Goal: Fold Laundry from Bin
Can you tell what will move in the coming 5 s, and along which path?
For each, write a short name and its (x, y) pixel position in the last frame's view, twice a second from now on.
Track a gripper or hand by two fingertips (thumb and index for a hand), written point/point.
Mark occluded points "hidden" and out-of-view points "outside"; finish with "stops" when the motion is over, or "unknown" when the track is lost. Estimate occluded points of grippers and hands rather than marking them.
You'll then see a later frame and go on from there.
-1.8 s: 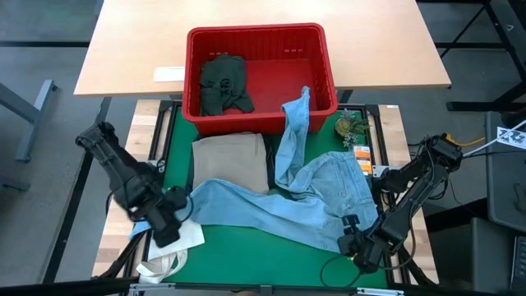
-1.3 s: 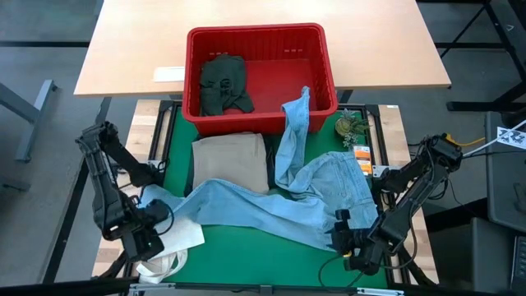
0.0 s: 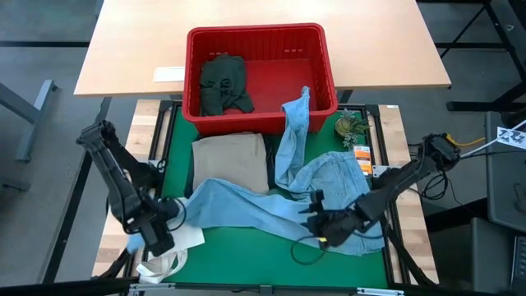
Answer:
light blue jeans: (288, 196) (294, 198) (303, 197) (309, 195) (309, 195) (309, 195) (308, 195) (308, 196) (308, 199) stops
left gripper: (156, 228)/(159, 225) (197, 212)/(199, 210) (232, 198)/(234, 196) (248, 192)/(249, 190) (250, 190)/(251, 187) (251, 189)/(251, 187) (250, 192)/(251, 190) (247, 196)/(248, 191) (243, 200)/(245, 191) (239, 202)/(241, 191) (234, 202)/(235, 195)
right gripper: (299, 224)/(298, 211) (285, 214)/(284, 201) (274, 213)/(273, 199) (267, 214)/(265, 200) (265, 216)/(264, 202) (261, 221)/(262, 207) (258, 220)/(260, 212) (268, 219)/(268, 216) (284, 223)/(284, 221) (297, 226)/(296, 225) (297, 227)/(296, 225)

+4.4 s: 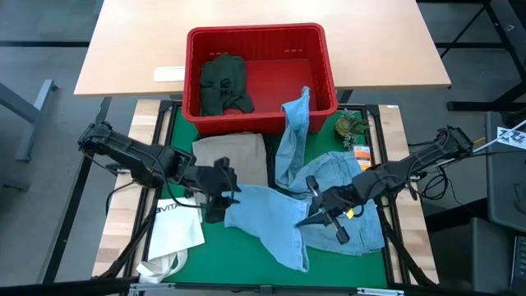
light blue jeans: (308, 201) (308, 201) (308, 201) (306, 203) (298, 208) (297, 208) (298, 207) stops
left gripper: (240, 202)/(242, 191) (235, 202)/(236, 194) (229, 202)/(231, 197) (221, 204)/(223, 202) (202, 214)/(204, 212) (202, 214)/(204, 211) (206, 211)/(208, 209) (204, 210)/(209, 204) (195, 215)/(203, 202) (185, 241)/(196, 229) (191, 253)/(203, 241)
right gripper: (297, 226)/(296, 224) (297, 227)/(296, 225) (297, 227)/(296, 225) (296, 229)/(295, 226) (286, 233)/(285, 232) (284, 228)/(284, 226) (284, 222)/(284, 220) (288, 218)/(288, 216) stops

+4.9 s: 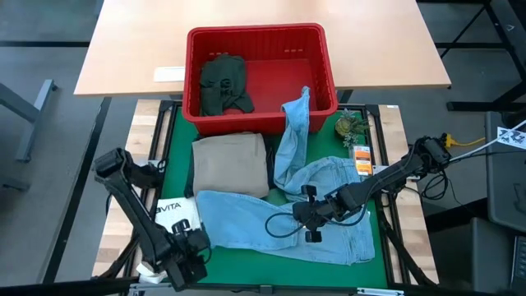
left gripper: (190, 253)/(202, 241) (195, 251)/(205, 240) (201, 249)/(209, 240) (203, 247)/(208, 240) (202, 246)/(205, 243) (199, 248)/(203, 244) (198, 250)/(205, 242) (208, 251)/(218, 239) (214, 248)/(225, 233) (219, 240)/(228, 224) (217, 243)/(225, 230)
right gripper: (290, 217)/(290, 215) (290, 217)/(290, 215) (290, 217)/(290, 215) (290, 217)/(290, 214) (291, 216)/(291, 214) (292, 216)/(291, 213) (293, 218)/(292, 213) (296, 223)/(293, 213) (299, 227)/(297, 213) (293, 238)/(290, 225) (291, 243)/(288, 230)
human hand: outside outside outside (474, 70)/(466, 68) (524, 100)/(519, 97) outside outside outside outside outside outside

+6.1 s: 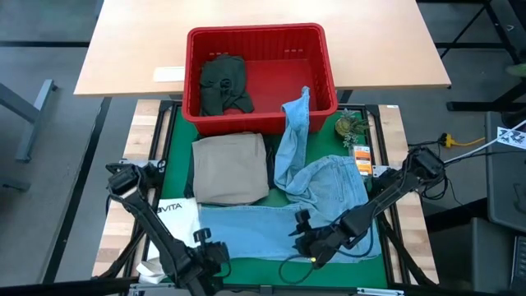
left gripper: (209, 257)/(214, 253) (207, 261)/(209, 259) (203, 269)/(206, 266) (215, 269)/(228, 260) (239, 239)/(247, 222) (242, 189)/(247, 170) (247, 176)/(248, 156) (247, 176)/(248, 156) (247, 176)/(249, 157) (250, 169)/(250, 150) (253, 147)/(250, 128)
right gripper: (293, 247)/(288, 235) (293, 248)/(290, 239) (295, 251)/(293, 244) (296, 237)/(291, 224) (311, 206)/(307, 191) (320, 132)/(320, 117) (312, 113)/(311, 99) (307, 113)/(305, 103) (303, 111)/(302, 106) (297, 108)/(296, 105) (294, 110)/(293, 108)

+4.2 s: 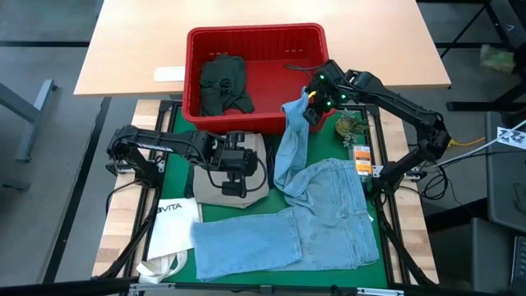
left gripper: (247, 177)/(249, 157) (251, 164)/(251, 145) (254, 136)/(249, 117) (265, 130)/(259, 112) (271, 128)/(265, 111) (277, 126)/(266, 111) (279, 124)/(272, 113) (280, 120)/(277, 115) (257, 114)/(255, 112) (230, 136)/(228, 134) (212, 167)/(212, 165)
right gripper: (303, 110)/(302, 108) (293, 106)/(292, 104) (294, 113)/(293, 111) (296, 129)/(294, 124) (296, 128)/(294, 123) (296, 128)/(294, 123) (296, 129)/(295, 124) (296, 129)/(295, 124) (296, 128)/(295, 123) (283, 120)/(283, 117) (277, 127)/(275, 125)

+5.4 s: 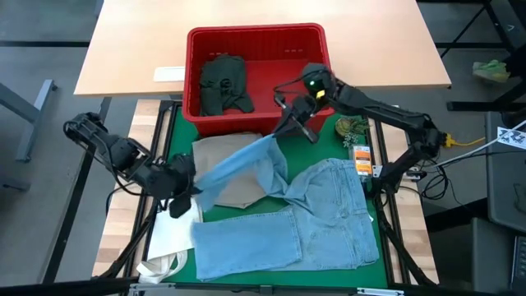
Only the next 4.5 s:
left gripper: (201, 192)/(201, 190) (190, 198)/(191, 195) (182, 203)/(184, 200) (184, 203)/(186, 200) (186, 200)/(196, 189) (190, 202)/(200, 190) (190, 198)/(199, 186) (192, 190)/(199, 181) (196, 183)/(199, 180) (202, 180)/(204, 178)
right gripper: (273, 136)/(271, 134) (255, 142)/(253, 140) (243, 149)/(239, 145) (256, 161)/(246, 152) (273, 189)/(259, 183) (289, 212)/(273, 203) (281, 198)/(268, 188) (276, 193)/(266, 182) stops

